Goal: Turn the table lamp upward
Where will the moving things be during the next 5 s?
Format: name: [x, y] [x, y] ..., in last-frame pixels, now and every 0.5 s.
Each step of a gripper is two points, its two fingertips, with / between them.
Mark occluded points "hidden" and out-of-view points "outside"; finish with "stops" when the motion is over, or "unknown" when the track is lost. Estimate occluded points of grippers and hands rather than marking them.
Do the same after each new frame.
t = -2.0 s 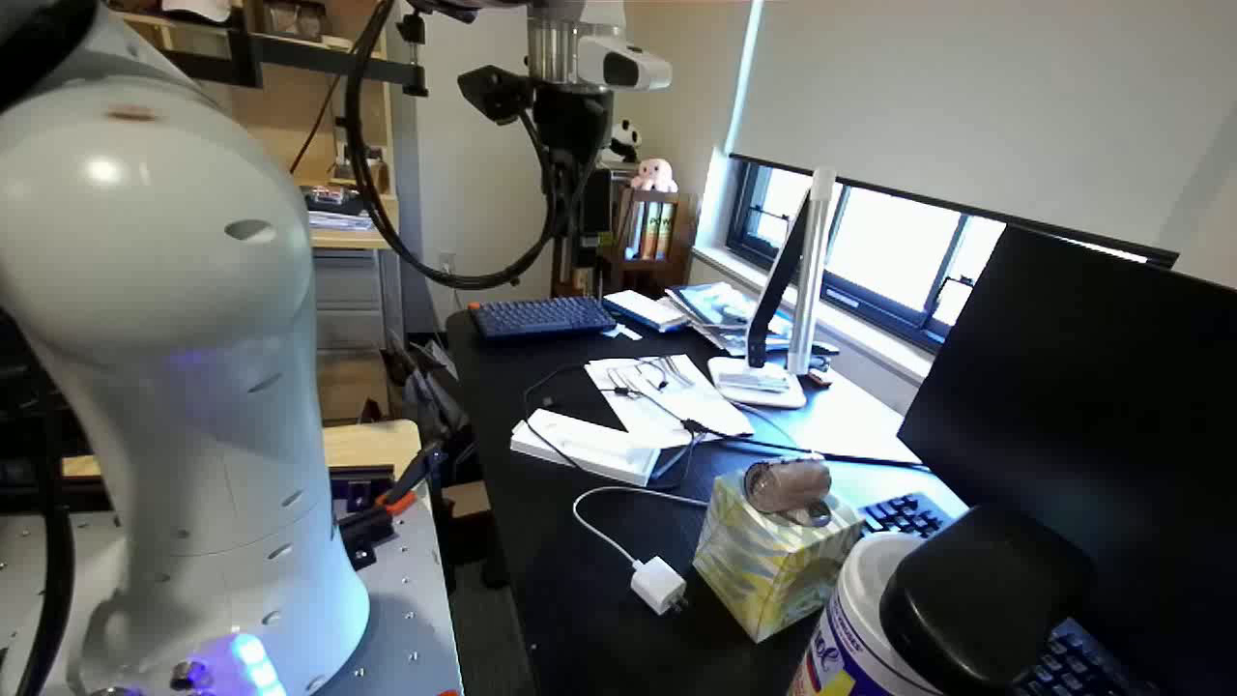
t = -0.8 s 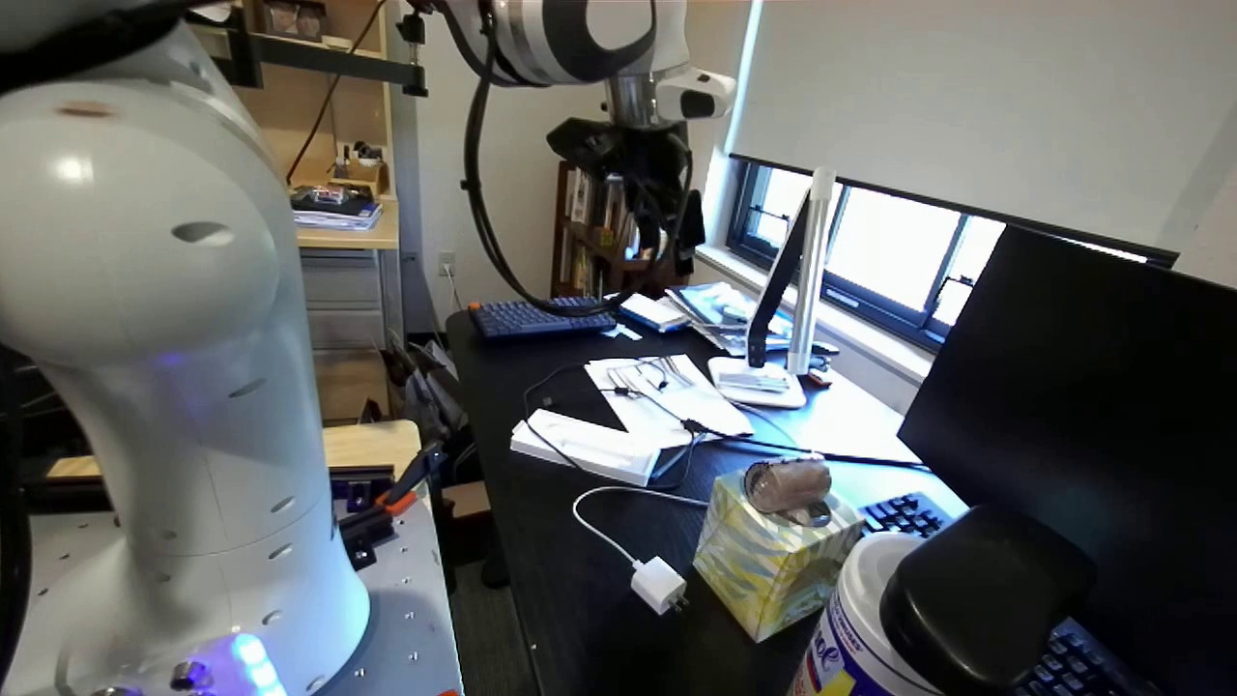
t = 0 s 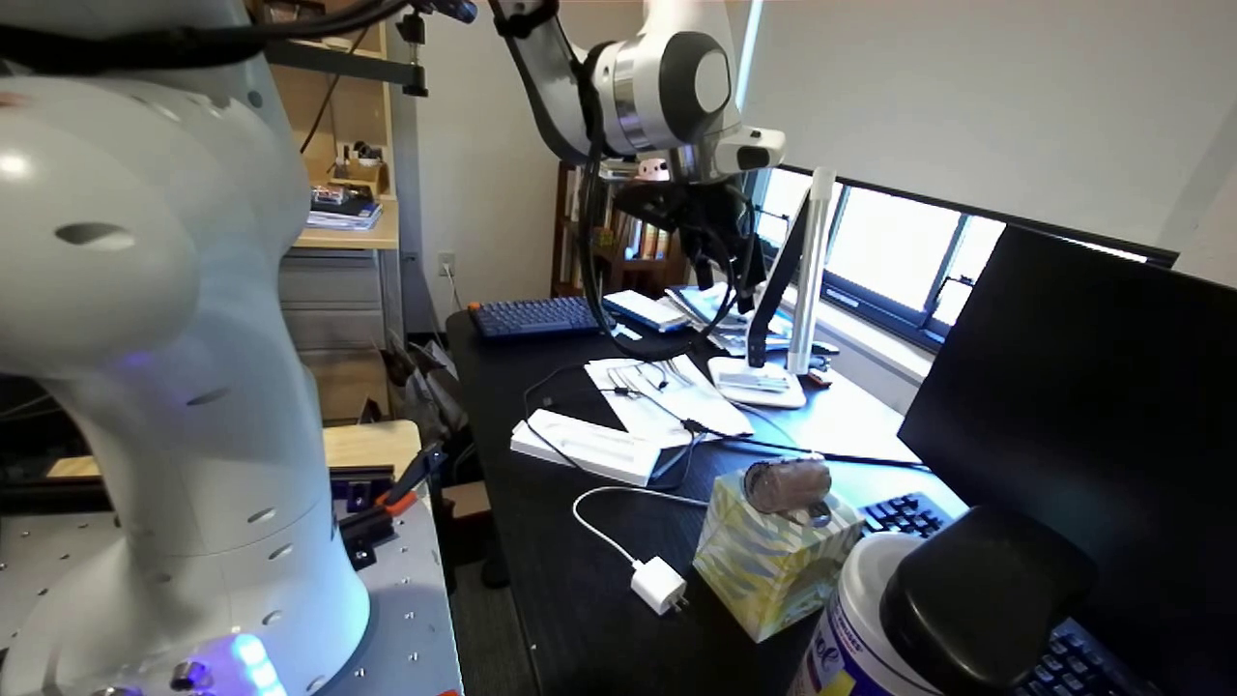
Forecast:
gripper: [745, 310]/[709, 290] [745, 311]/[709, 291] [744, 333]/[708, 312] [743, 336]/[706, 316] [768, 313]/[725, 297] [773, 315]/[729, 298] [761, 323]/[720, 303] [790, 313]/[746, 295] [812, 314]/[768, 294] [820, 307]/[777, 287] [838, 310]/[793, 295]

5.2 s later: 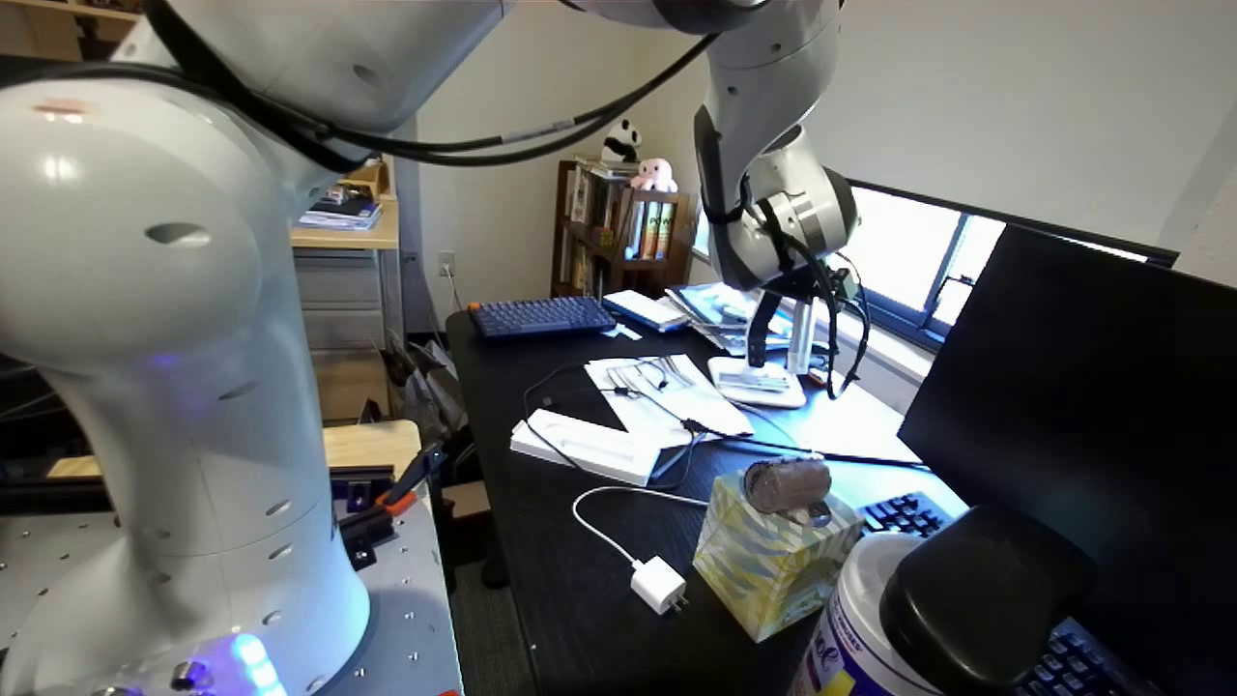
white folding desk lamp: [781, 304] [783, 304] [789, 304] [789, 295] [789, 286] [790, 282] [792, 289] [799, 292] [811, 292] [818, 291] [823, 290]
gripper: [838, 309]/[794, 294] [848, 306]/[808, 292] [851, 295]/[834, 289] [852, 289]/[846, 287] [849, 275]/[843, 274] [834, 242]/[828, 243] [848, 270]/[842, 271] [855, 265]/[848, 267] [873, 259]/[866, 262] [887, 247]/[880, 252] [911, 242]/[905, 248]

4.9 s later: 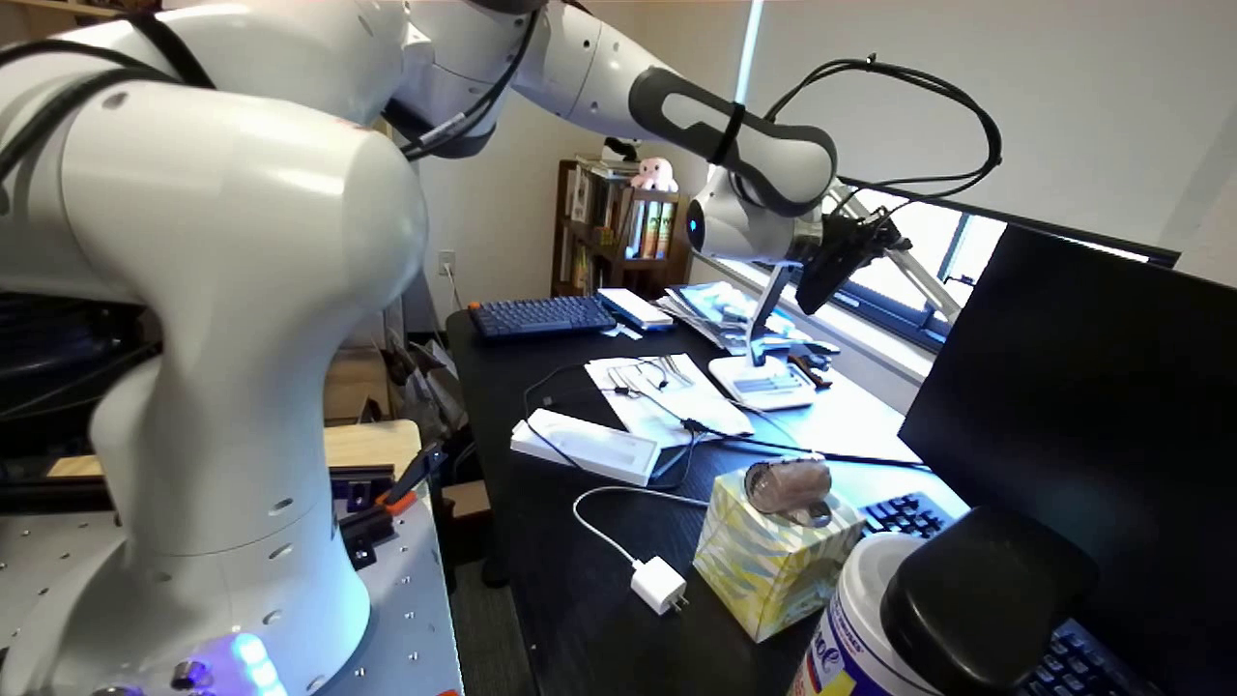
gripper: [908, 243]/[903, 248] [917, 236]/[898, 254] [929, 230]/[890, 263] [940, 227]/[900, 262] [940, 182]/[903, 221] [947, 148]/[912, 191] [943, 176]/[902, 211] [887, 209]/[844, 228] [821, 212]/[778, 218] [774, 192]/[730, 185] [751, 255]/[707, 235]

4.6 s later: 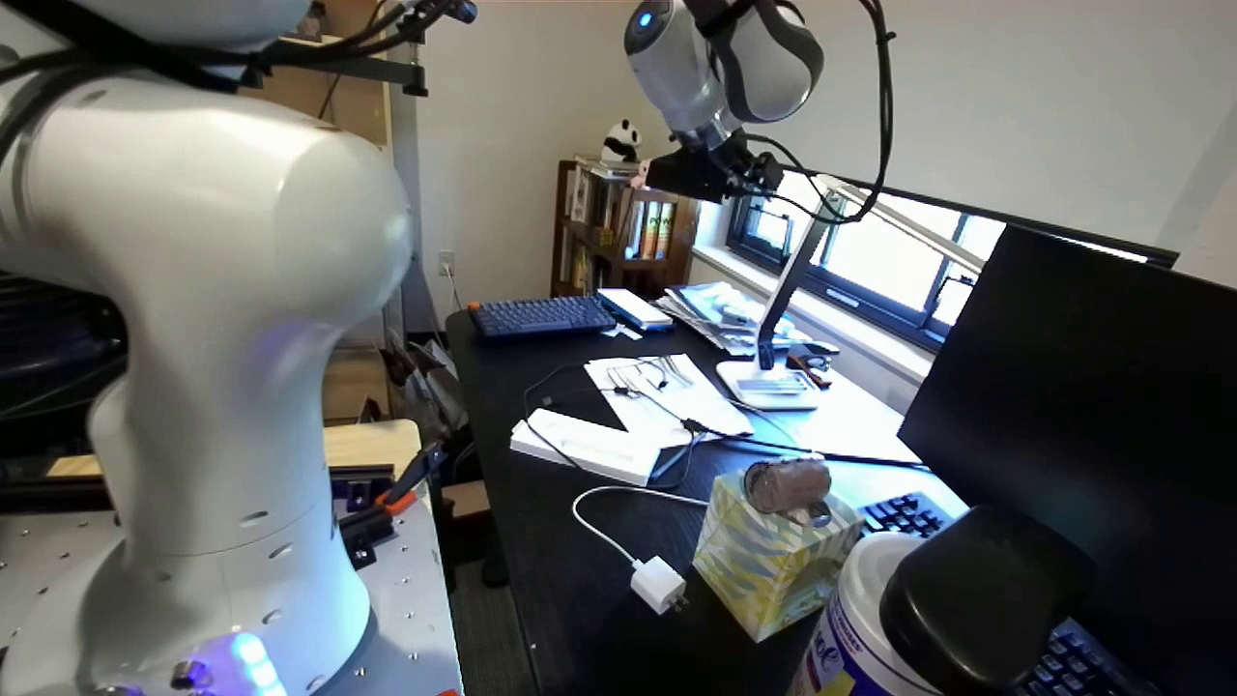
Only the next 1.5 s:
gripper: [771, 197]/[726, 187] [735, 269]/[693, 248] [679, 339]/[643, 312] [636, 373]/[602, 341]

